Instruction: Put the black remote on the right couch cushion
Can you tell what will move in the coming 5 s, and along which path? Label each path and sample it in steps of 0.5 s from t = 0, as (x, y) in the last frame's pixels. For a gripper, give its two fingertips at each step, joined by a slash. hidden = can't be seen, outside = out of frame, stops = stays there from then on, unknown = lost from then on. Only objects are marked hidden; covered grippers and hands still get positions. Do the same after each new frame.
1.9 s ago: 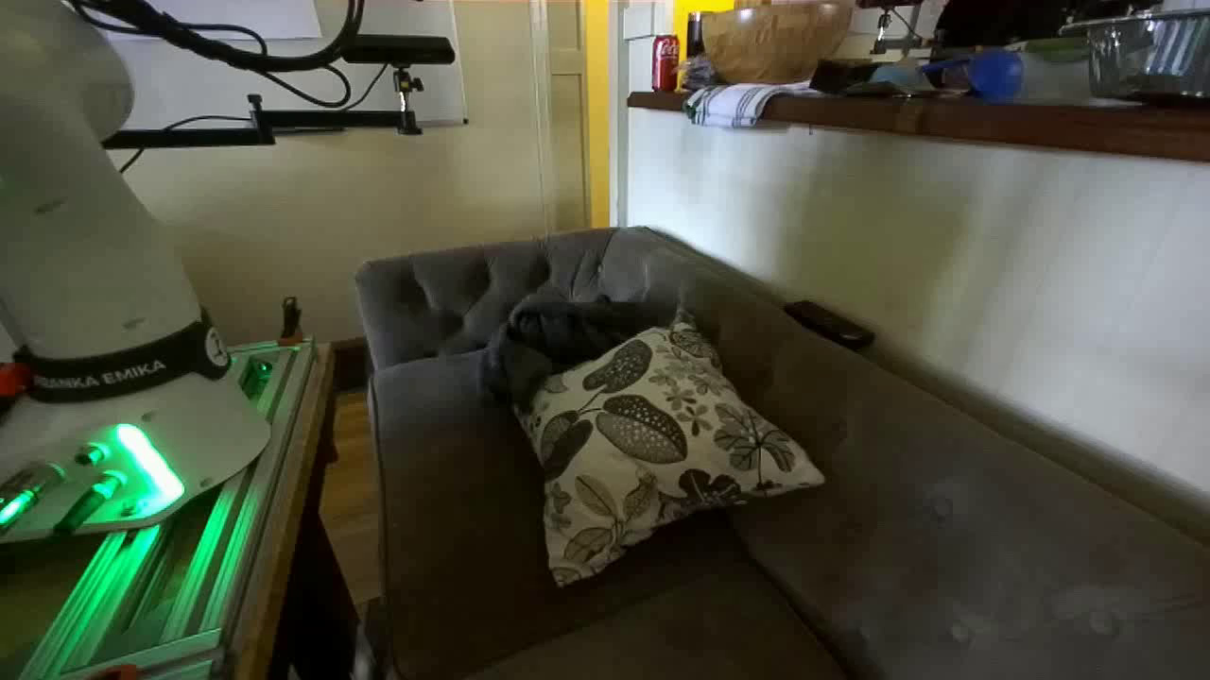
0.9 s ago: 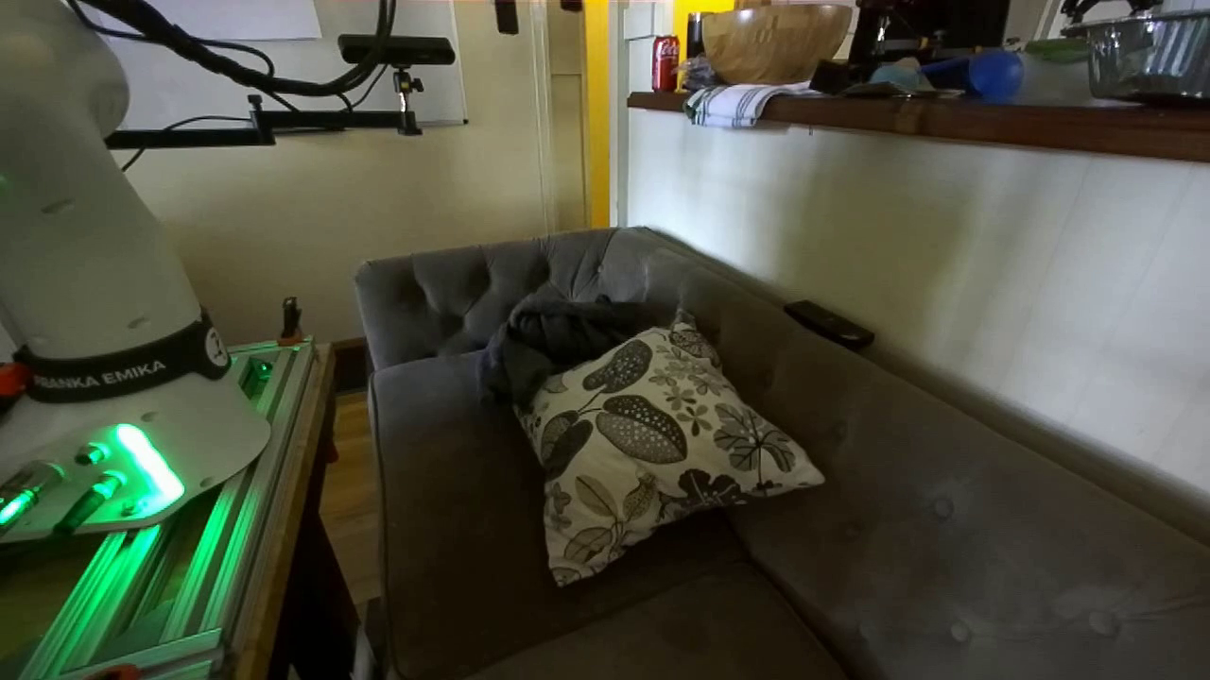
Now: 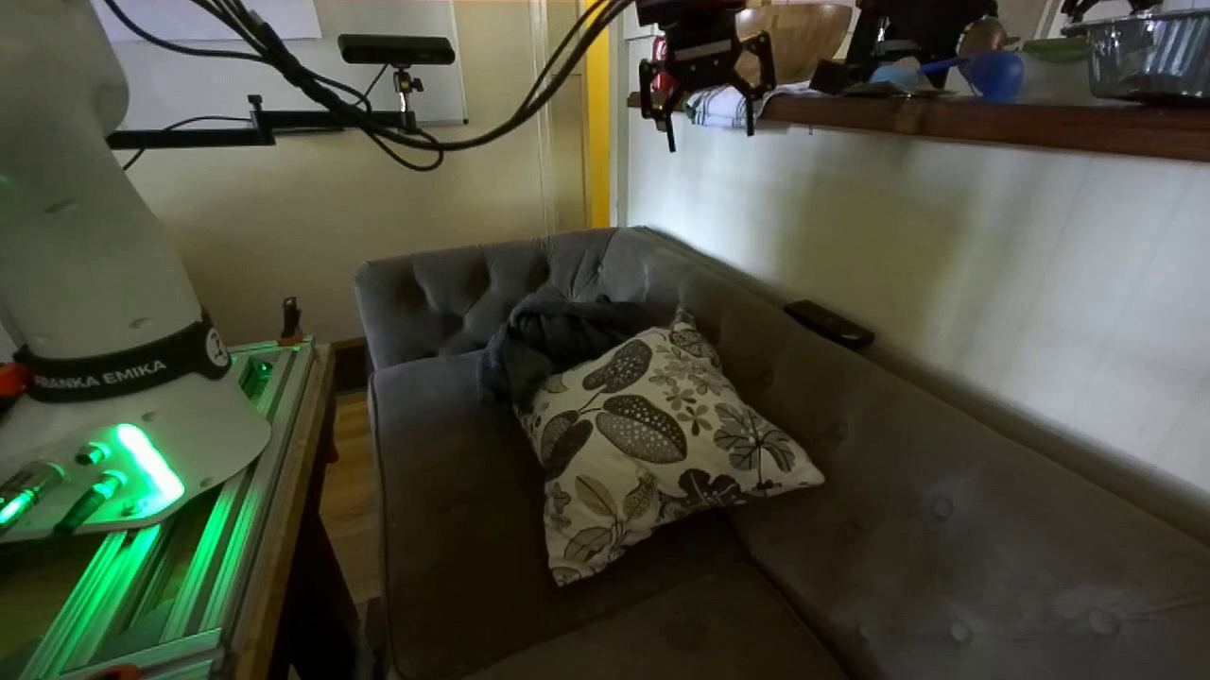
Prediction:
gripper: (749, 134)/(678, 150) (753, 147)/(685, 161) (775, 160)/(711, 185) (805, 211)/(749, 243) (826, 220)/(778, 252) (835, 255)/(786, 283) (833, 258)/(784, 286) (836, 284)/(790, 312) (849, 296)/(805, 323) (862, 307)/(818, 335) (866, 313)/(822, 341)

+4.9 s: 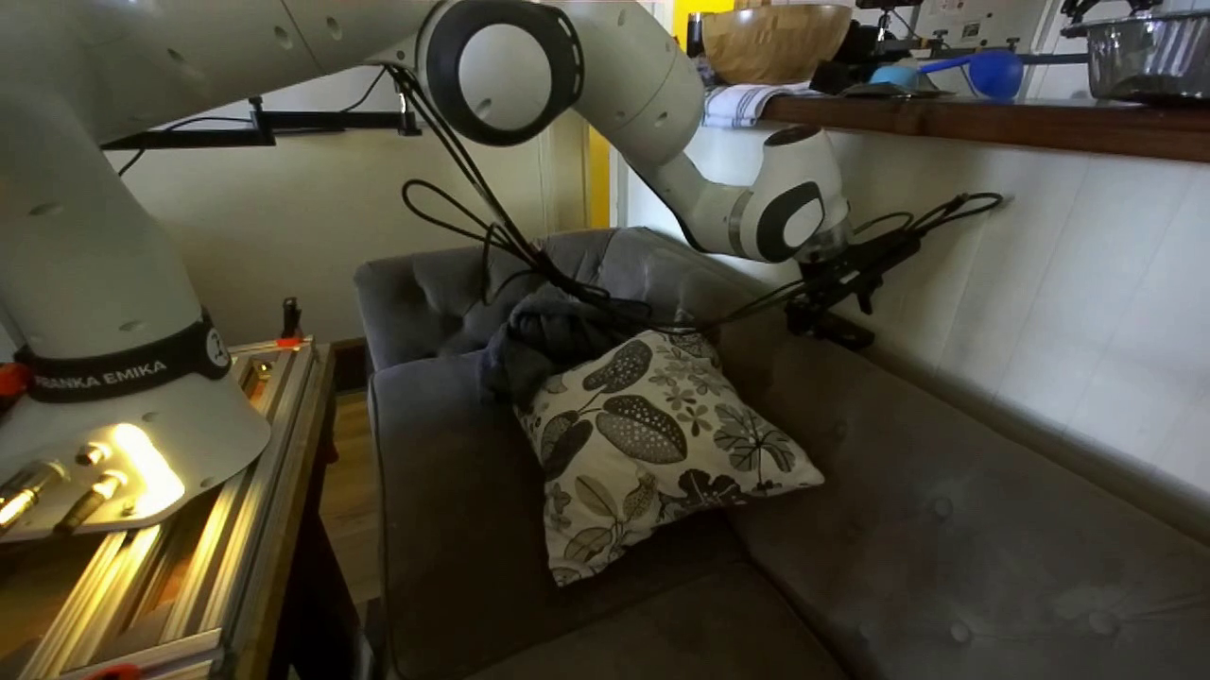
black remote: (828, 325) (828, 325) (828, 325) (828, 325) (827, 326) (824, 327) (824, 322) (822, 309) (811, 330) (785, 394) (767, 443)
gripper: (866, 313)/(822, 341) (867, 314)/(824, 342) (859, 323)/(826, 344) (859, 324)/(824, 345) (855, 327)/(823, 347) (848, 332)/(823, 347) (847, 332)/(822, 347) (849, 313)/(821, 328) (848, 333)/(813, 343) (827, 358)/(791, 362) (727, 448)/(702, 439)

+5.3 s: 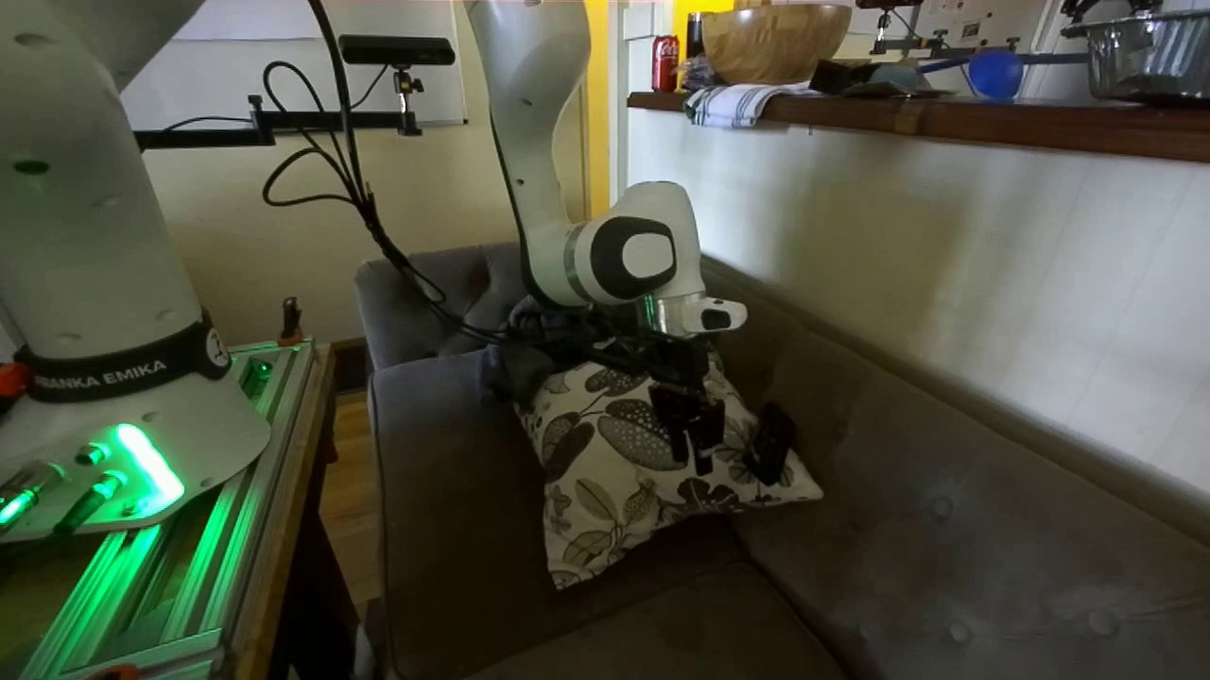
black remote: (769, 444) (769, 444) (769, 444) (769, 444) (769, 444) (769, 444) (769, 444) (777, 456) (779, 460) (779, 505) (768, 552)
gripper: (706, 471)/(684, 459) (736, 440)/(700, 426) (810, 376)/(752, 370) (811, 398)/(750, 386) (824, 449)/(761, 422) (824, 456)/(766, 420) (812, 471)/(761, 432) (808, 482)/(759, 442) (793, 478)/(760, 451) (814, 518)/(778, 488) (783, 598)/(753, 559)

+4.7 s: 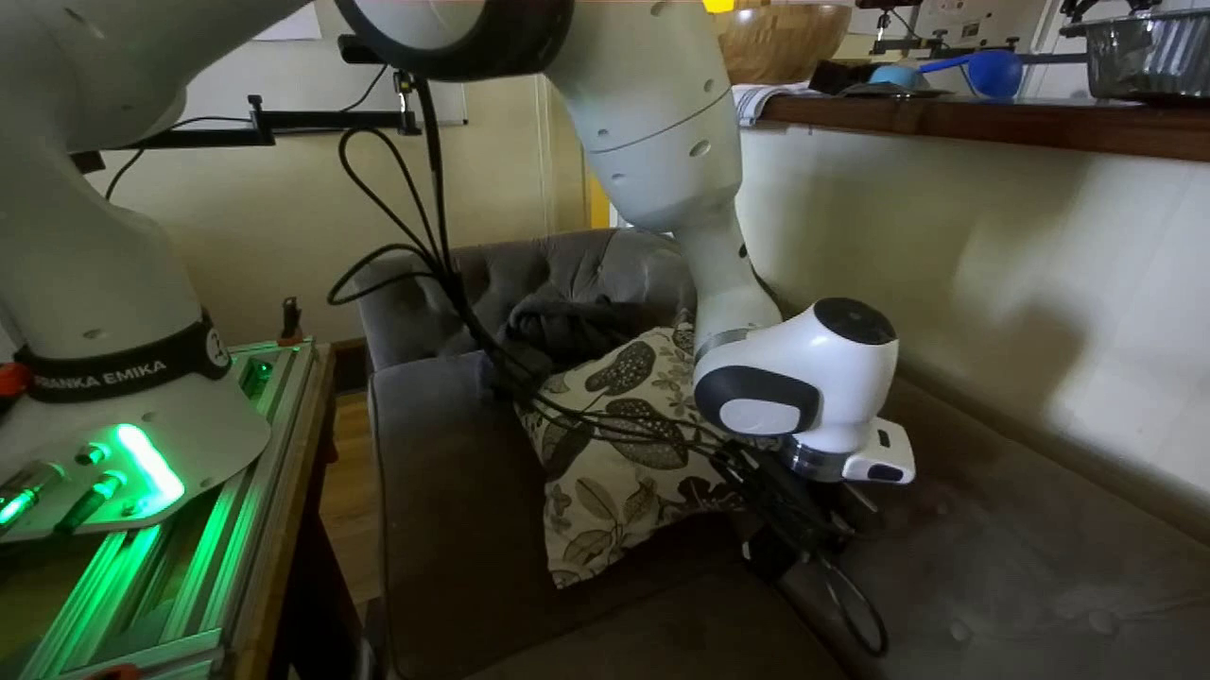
black remote: (775, 540) (761, 563) (755, 569) (749, 572) (724, 569) (711, 569) (711, 574) (709, 580) stops
gripper: (811, 558)/(776, 524) (764, 603)/(738, 564) (764, 600)/(738, 562) (752, 608)/(719, 552) (717, 599)/(696, 546) (719, 595)/(698, 545) (715, 597)/(697, 547) (711, 619)/(694, 568) (709, 617)/(696, 575) (708, 618)/(699, 587) (719, 630)/(708, 598)

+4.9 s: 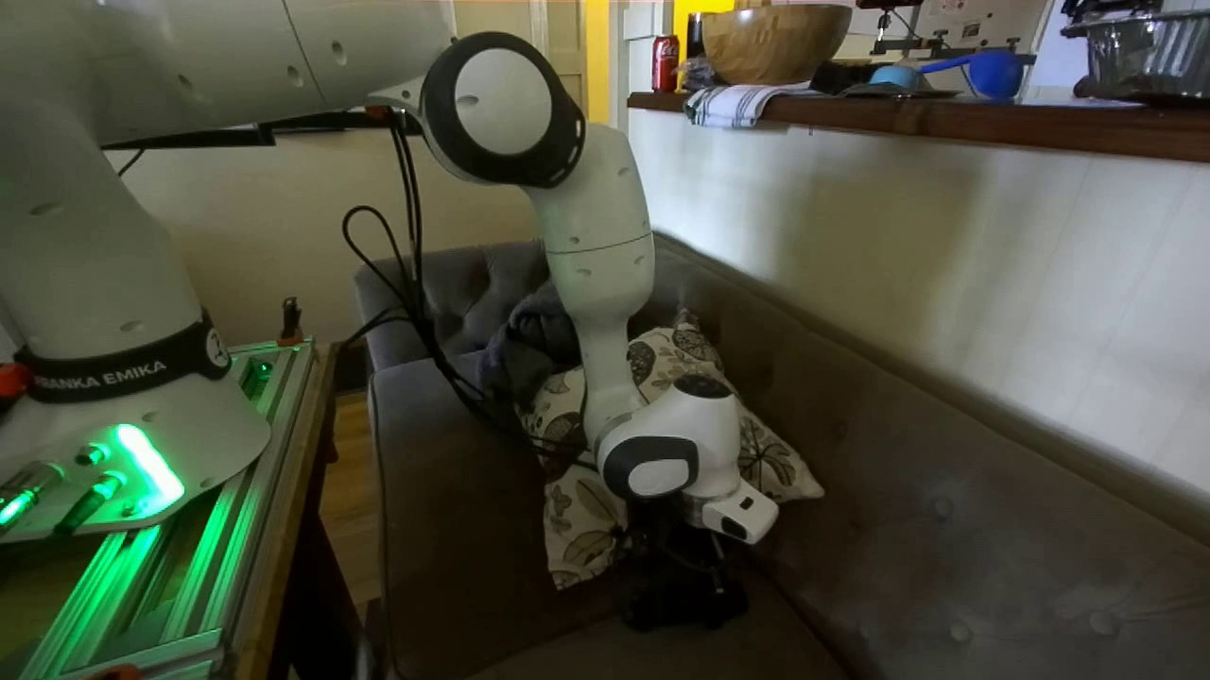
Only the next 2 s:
gripper: (714, 625)/(704, 594) (751, 678)/(736, 641) (730, 658)/(714, 619) outside/(743, 665) outside

